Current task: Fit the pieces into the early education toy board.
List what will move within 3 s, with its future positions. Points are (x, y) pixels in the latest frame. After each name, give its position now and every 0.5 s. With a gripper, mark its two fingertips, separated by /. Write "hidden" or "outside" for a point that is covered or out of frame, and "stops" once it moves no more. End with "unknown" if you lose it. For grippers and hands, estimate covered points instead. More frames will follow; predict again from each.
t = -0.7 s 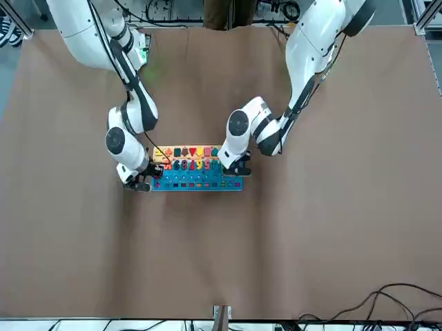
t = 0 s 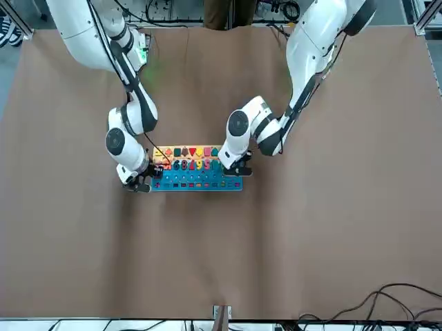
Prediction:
left gripper: (149, 190)/(153, 177) (121, 197)/(119, 186) (93, 204)/(85, 195) (71, 210)/(58, 203) outside outside outside
right gripper: (236, 174)/(243, 170) (253, 177)/(266, 174) (271, 180)/(288, 178) (293, 175)/(316, 174) (337, 139)/(366, 139) (364, 116)/(395, 116) (365, 113)/(396, 113)

